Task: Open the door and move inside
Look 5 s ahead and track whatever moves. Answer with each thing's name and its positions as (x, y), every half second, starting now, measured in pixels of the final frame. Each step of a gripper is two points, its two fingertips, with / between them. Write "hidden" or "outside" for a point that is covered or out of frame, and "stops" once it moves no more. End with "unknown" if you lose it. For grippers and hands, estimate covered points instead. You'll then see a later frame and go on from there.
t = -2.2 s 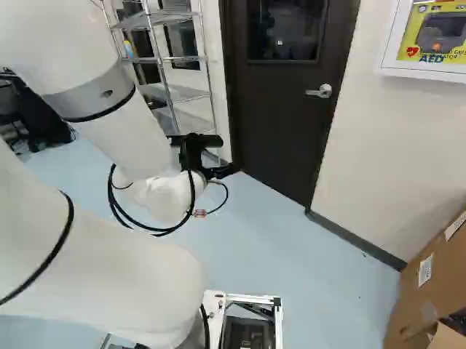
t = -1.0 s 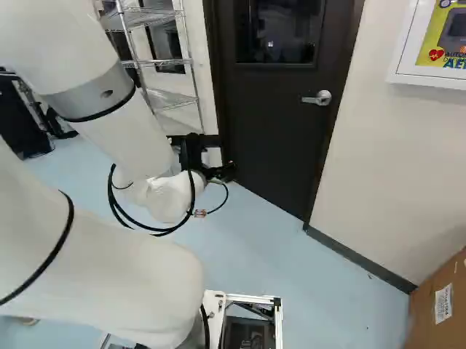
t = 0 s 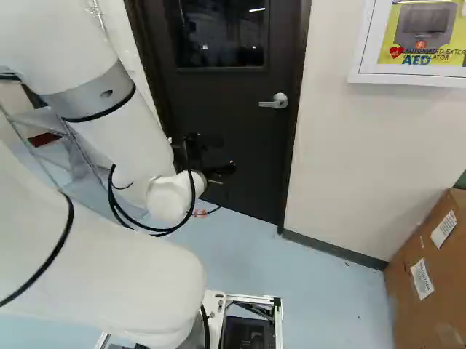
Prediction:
dark door with window and lever handle: (227, 100) (201, 103) (178, 106) (176, 107) stops
black two-finger gripper: (206, 166)/(235, 167) (206, 166)/(235, 167) (206, 166)/(235, 167) (206, 164)/(235, 165) (206, 162)/(235, 163) (207, 153)/(236, 154) (207, 142)/(236, 142) (208, 130)/(237, 131) (206, 120)/(234, 121) (207, 107)/(233, 108) (207, 101)/(232, 102)

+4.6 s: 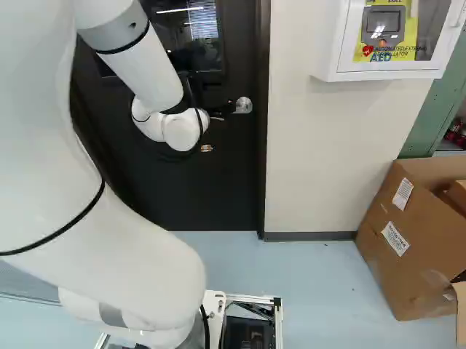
black two-finger gripper: (207, 105)/(233, 105) (207, 100)/(232, 101) (207, 103)/(230, 103) (208, 107)/(229, 108) (210, 114)/(232, 115) (213, 122)/(234, 123) (217, 127)/(237, 128) (220, 129)/(240, 129) (221, 126)/(240, 127) (222, 123)/(240, 123) (223, 121)/(240, 121)

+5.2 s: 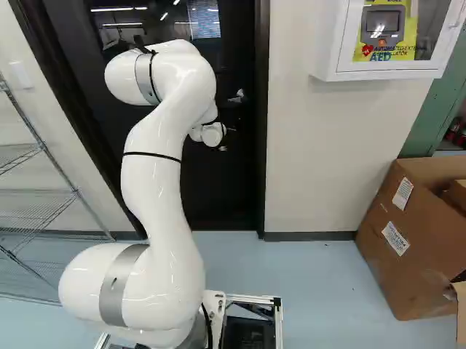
black two-finger gripper: (224, 120)/(240, 121) (223, 121)/(240, 122) (221, 125)/(239, 125) (219, 128)/(238, 129) (215, 130)/(235, 131) (207, 129)/(227, 130) (202, 128)/(222, 128) (199, 125)/(218, 126) (196, 123)/(214, 123) (196, 121)/(213, 121) (195, 119)/(211, 120)

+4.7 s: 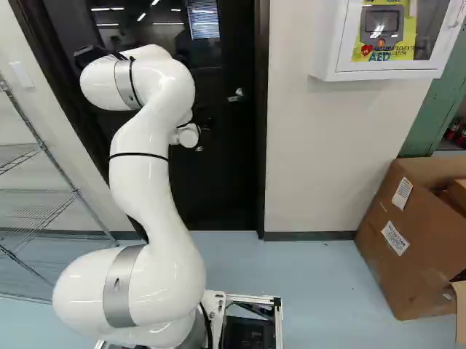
black two-finger gripper: (195, 120)/(212, 121) (194, 119)/(210, 120) (195, 120)/(212, 121) (198, 124)/(215, 124) (200, 127)/(219, 127) (201, 131)/(221, 131) (202, 135)/(224, 136) (204, 140)/(226, 141) (205, 146)/(229, 147) (206, 150)/(231, 150) (207, 151)/(232, 151)

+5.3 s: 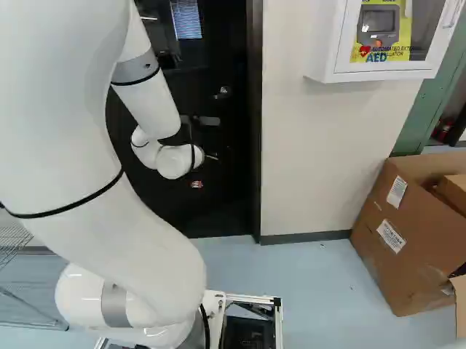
dark door with window and lever handle: (152, 105) (133, 113) (128, 120) (123, 127) (119, 134) (122, 137) stops
black two-finger gripper: (207, 151)/(232, 151) (207, 151)/(232, 151) (207, 151)/(232, 151) (207, 151)/(232, 151) (207, 151)/(232, 151) (207, 151)/(232, 151) (205, 149)/(229, 150) (202, 147)/(226, 148) (200, 145)/(223, 146) (192, 145)/(214, 147) (185, 145)/(206, 147)

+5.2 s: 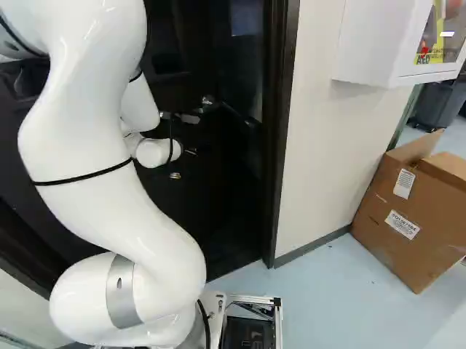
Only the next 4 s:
dark door with window and lever handle: (122, 137) (121, 137) (115, 136) (109, 135) (102, 136) (94, 136) (86, 136) (77, 139) (68, 141)
black two-finger gripper: (182, 145)/(203, 148) (174, 145)/(194, 147) (164, 145)/(184, 147) (155, 145)/(174, 147) (146, 144)/(165, 146) (137, 144)/(155, 145) (128, 143)/(146, 145) (119, 144)/(136, 145) (109, 144)/(127, 145)

